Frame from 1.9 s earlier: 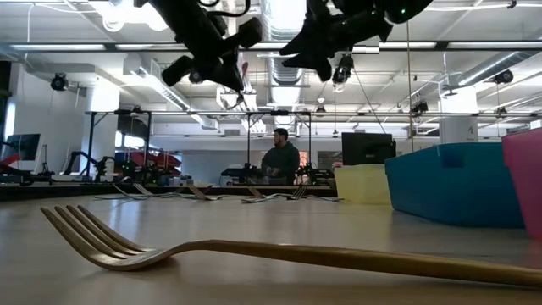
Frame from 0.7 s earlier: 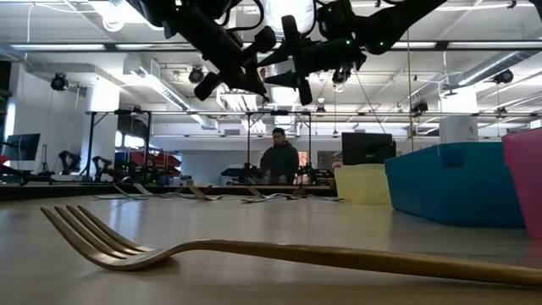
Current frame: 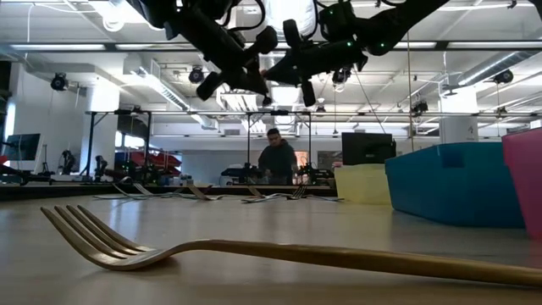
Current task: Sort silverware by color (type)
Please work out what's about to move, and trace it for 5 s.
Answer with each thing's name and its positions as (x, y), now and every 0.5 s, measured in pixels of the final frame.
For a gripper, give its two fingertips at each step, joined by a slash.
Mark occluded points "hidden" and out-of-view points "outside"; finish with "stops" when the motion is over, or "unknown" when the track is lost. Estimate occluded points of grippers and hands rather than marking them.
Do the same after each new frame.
fork with reddish-brown handle: (266, 88) (271, 88) (359, 113) hidden hidden hidden hidden hidden hidden hidden hidden
gold fork: (284, 251) (284, 251) (284, 251) (284, 251) (284, 251) (284, 251) (284, 251) (284, 251) (279, 249) (274, 246) (268, 243)
robot's left gripper: (266, 92)/(266, 92) (269, 87)/(273, 84) (265, 84)/(275, 75) (267, 90)/(277, 81) (228, 135)/(236, 128) (244, 162)/(251, 154) (206, 148)/(190, 138) (246, 170)/(217, 158) (252, 239)/(219, 242) outside (179, 294)/(179, 294)
robot's right gripper: (264, 75)/(264, 75) (265, 79)/(265, 79) (343, 112)/(344, 112) (384, 153)/(385, 153) (378, 155)/(380, 155) (395, 153)/(397, 154) stops

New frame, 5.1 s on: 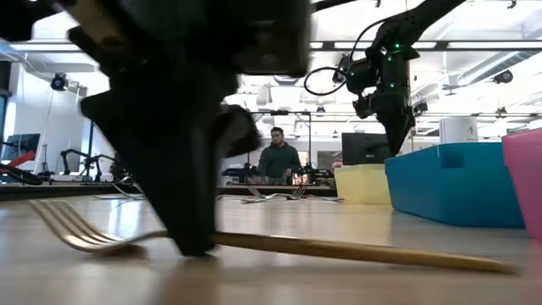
gold fork: (267, 242) (236, 153) (248, 125) (264, 105) (273, 97) (278, 96) (279, 97) (318, 93) (384, 87) (449, 81) (484, 89)
robot's left gripper: (174, 265)/(174, 265) (206, 153)/(206, 153) (248, 129)/(248, 129) (269, 104)/(269, 104) (276, 87)/(276, 87) (284, 89)/(284, 89) (284, 90)/(284, 90) (288, 86)/(292, 83) (270, 86)/(279, 82) (256, 88)/(264, 85) (226, 95)/(234, 91)
robot's right gripper: (393, 151)/(395, 152) (389, 150)/(391, 151) (321, 104)/(322, 109) (294, 70)/(295, 76) (287, 64)/(292, 75) (287, 65)/(291, 75) (289, 69)/(289, 70) (289, 69)/(289, 70) (328, 89)/(328, 89) (394, 76)/(394, 76) (444, 82)/(444, 83)

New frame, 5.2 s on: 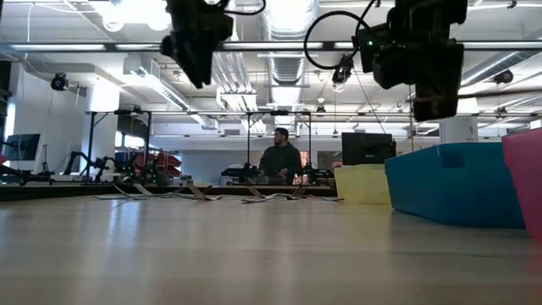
gold fork: hidden hidden hidden hidden hidden hidden hidden hidden hidden (154, 54) (182, 62)
robot's left gripper: (200, 88)/(207, 85) (152, 36)/(153, 27) outside outside outside outside outside outside outside (157, 27)/(157, 27) (191, 68)/(191, 68)
robot's right gripper: (449, 97)/(449, 98) (450, 144)/(452, 147) (377, 119)/(382, 126) (336, 90)/(340, 98) (356, 98)/(358, 105) (356, 98)/(359, 106) (356, 98)/(359, 105) (355, 95)/(358, 103) (351, 94)/(354, 101) (320, 109)/(324, 116) (246, 61)/(254, 78)

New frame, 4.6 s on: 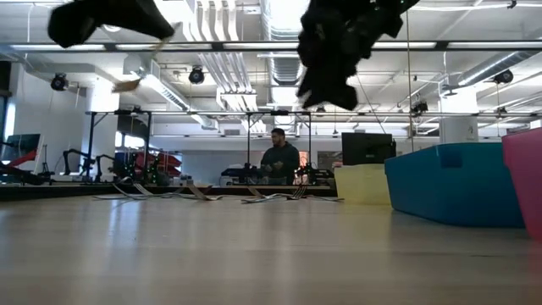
gold fork: (154, 54) (190, 63) (225, 73) (237, 74) (238, 146) (238, 200) stops
robot's left gripper: (169, 35)/(169, 35) (204, 71)/(204, 71) (229, 71)/(229, 71) (248, 64)/(248, 64) (250, 57)/(250, 57) (242, 74)/(242, 74) (206, 96)/(206, 96) (262, 16)/(262, 16) (244, 48)/(244, 48) (223, 34)/(223, 34) outside
robot's right gripper: (300, 98)/(304, 107) (241, 62)/(250, 78) (232, 54)/(240, 70) (234, 60)/(242, 73) (236, 63)/(243, 74) (255, 92)/(263, 101) (275, 127)/(280, 134) (280, 140)/(285, 146) (280, 140)/(285, 146) (268, 155)/(273, 160) (268, 191)/(270, 192)

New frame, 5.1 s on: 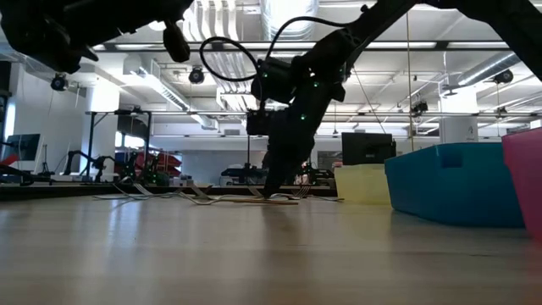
gold fork: (239, 201) (239, 201) (241, 200) (286, 125) (369, 124) (451, 123) hidden hidden hidden hidden hidden
robot's right gripper: (266, 196)/(266, 196) (258, 211)/(259, 210) (262, 210)/(263, 210) (301, 128)/(301, 128) (414, 122)/(414, 123) (474, 124)/(474, 124) (517, 145)/(517, 145) (409, 103)/(407, 113) (302, 147)/(299, 143) (278, 183)/(275, 181) (270, 195)/(267, 193)

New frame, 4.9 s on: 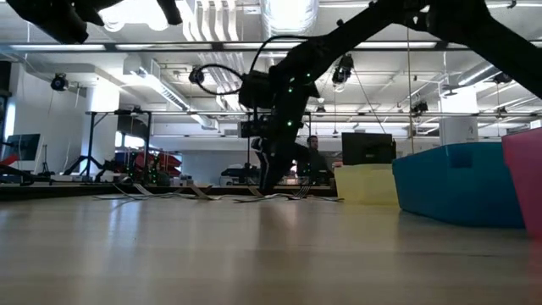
silver fork: (273, 196) (270, 175) (267, 154) (302, 85) (420, 46) hidden hidden hidden hidden hidden hidden
robot's left gripper: outside outside outside outside outside outside outside (129, 22)/(129, 22) (140, 46)/(140, 46) (150, 89)/(150, 89) (165, 158)/(165, 158)
robot's right gripper: (267, 190)/(264, 188) (275, 206)/(272, 205) (272, 197)/(272, 197) (279, 74)/(279, 75) (390, 44)/(390, 45) outside outside outside (506, 63)/(511, 82) (397, 124)/(400, 135) (387, 143)/(389, 150)

